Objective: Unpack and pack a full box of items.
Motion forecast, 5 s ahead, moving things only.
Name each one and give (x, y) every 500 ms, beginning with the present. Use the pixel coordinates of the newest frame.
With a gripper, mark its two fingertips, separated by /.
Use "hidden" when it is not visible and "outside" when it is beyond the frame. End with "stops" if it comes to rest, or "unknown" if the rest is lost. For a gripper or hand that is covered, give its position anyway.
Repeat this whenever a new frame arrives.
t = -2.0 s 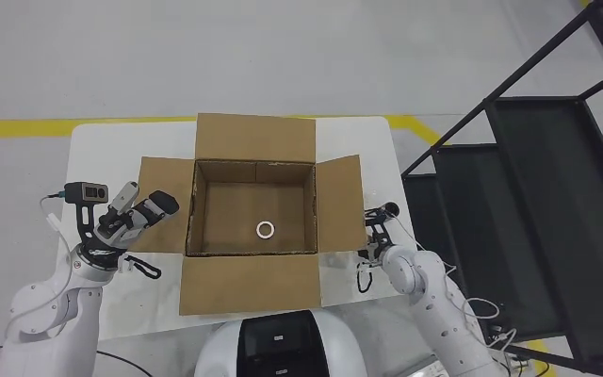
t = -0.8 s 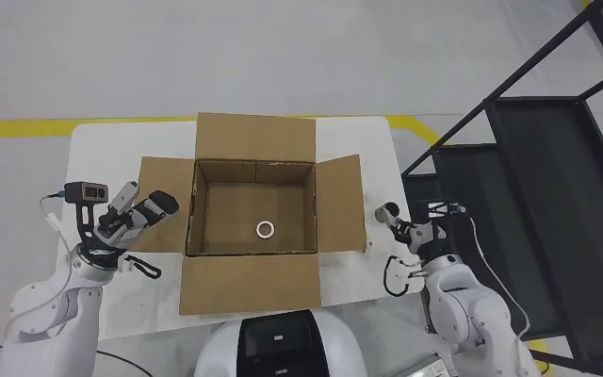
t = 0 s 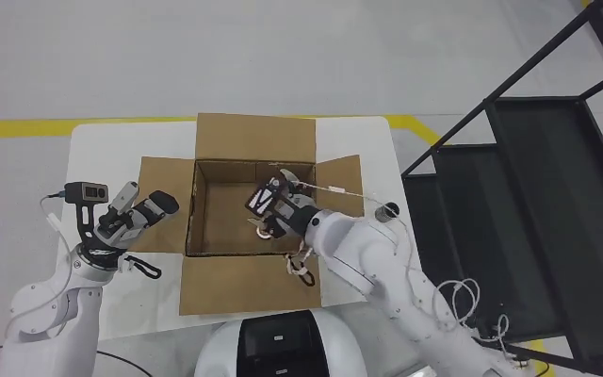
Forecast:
metal ring: (266, 230) (266, 230) (266, 230) (266, 230) (266, 230) (266, 230) (266, 230) (265, 224) (263, 215) (261, 210) (284, 208)
robot's right gripper: (248, 225)/(288, 172) (238, 226)/(273, 186) (238, 228)/(273, 188) (238, 228)/(273, 188) (251, 239)/(278, 196) (262, 231)/(279, 200) (264, 231)/(276, 205) (266, 227)/(272, 214) (264, 210)/(264, 209) (264, 201)/(264, 200) (262, 200)/(263, 199)

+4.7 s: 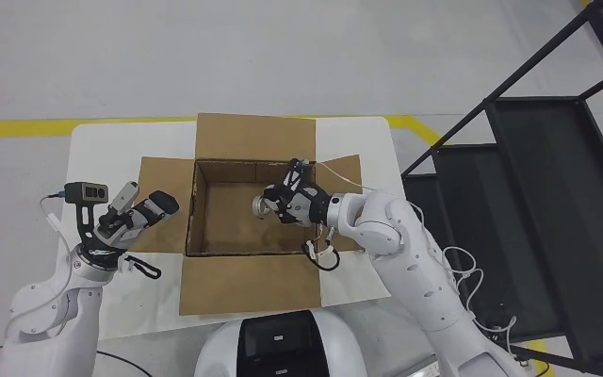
metal ring: (260, 207) (300, 209) (339, 210) (409, 223) (384, 249) stops
robot's right gripper: (262, 200)/(263, 199) (262, 200)/(263, 199) (289, 206)/(289, 205) (410, 219)/(411, 218) (387, 246)/(388, 246) (388, 252)/(389, 252) (376, 246)/(411, 239) (379, 248)/(419, 232) (372, 250)/(403, 233) (374, 250)/(401, 240) (378, 249)/(394, 244)

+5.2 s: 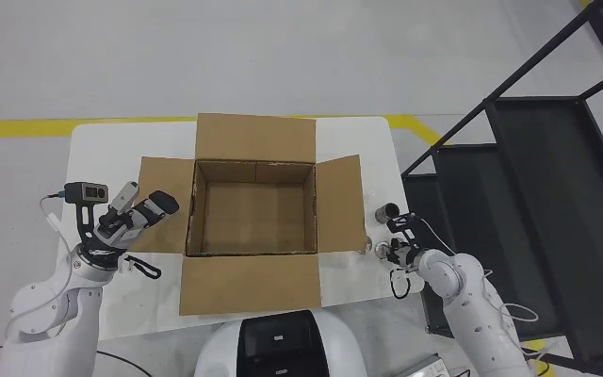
metal ring: (383, 251) (388, 239) (368, 217) (314, 200) (253, 214) (249, 196) stops
robot's right gripper: (379, 249)/(392, 245) (388, 235)/(389, 235) (406, 206)/(407, 205) (311, 189)/(311, 189) (251, 220)/(264, 201) (307, 239)/(330, 191) (384, 245)/(413, 217) (368, 247)/(397, 235) (354, 246)/(382, 235) (343, 249)/(381, 232) (347, 249)/(380, 234)

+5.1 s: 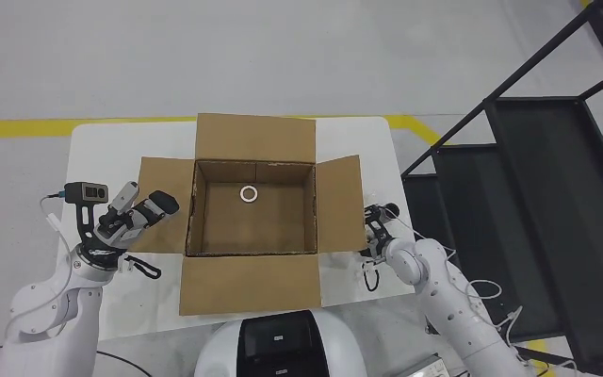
metal flange with holes: (363, 245) (373, 242) (335, 230) (296, 219) (265, 211) (272, 206) (269, 208) (264, 211) (263, 216) stops
robot's right gripper: (349, 247)/(376, 235) (360, 240)/(376, 232) (387, 199)/(408, 190) (288, 211)/(303, 191) (259, 214)/(272, 196) (266, 206)/(279, 191) (264, 209)/(276, 195) (256, 212)/(267, 197) (257, 221)/(267, 204) (258, 225)/(268, 208) (251, 234)/(272, 198)

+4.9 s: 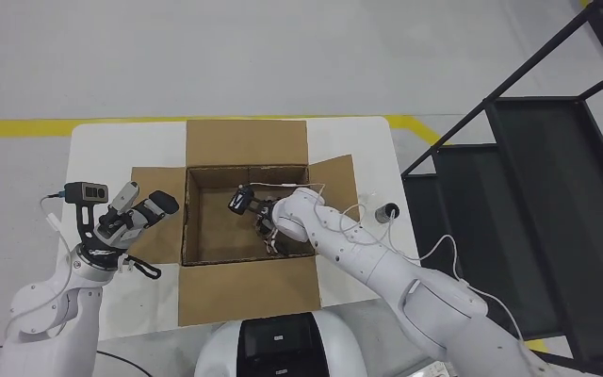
hollow metal cylinder: (387, 213) (387, 213) (387, 213) (387, 213) (387, 213) (387, 213) (387, 213) (387, 213) (357, 205) (326, 197) (263, 215)
robot's right gripper: (254, 231)/(272, 201) (236, 239)/(262, 193) (250, 237)/(284, 182) (344, 189)/(390, 164) (378, 199)/(418, 193) (375, 202)/(416, 202) (368, 205)/(405, 207) (376, 208)/(394, 208) (380, 190)/(402, 187) (335, 188)/(359, 172) (242, 229)/(257, 205)

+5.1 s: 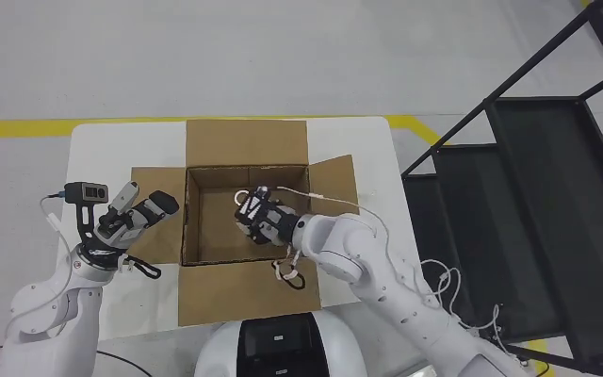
hollow metal cylinder: (249, 220) (243, 216) (237, 222) (233, 228) (234, 230) stops
robot's left gripper: (175, 194)/(131, 186) (175, 194)/(131, 186) (175, 194)/(131, 186) (175, 194)/(131, 186) (175, 194)/(131, 186) (175, 194)/(131, 186) (175, 194)/(131, 186) (173, 194)/(131, 185) (136, 189)/(93, 175) (125, 186)/(85, 173) (107, 187)/(92, 167)
robot's right gripper: (236, 226)/(251, 203) (232, 222)/(247, 200) (242, 219)/(257, 201) (220, 234)/(232, 213) (221, 235)/(232, 216) (213, 241)/(235, 205) (202, 244)/(230, 194) (229, 251)/(250, 203) (250, 244)/(262, 205) (273, 223)/(271, 203) (399, 169)/(370, 178)

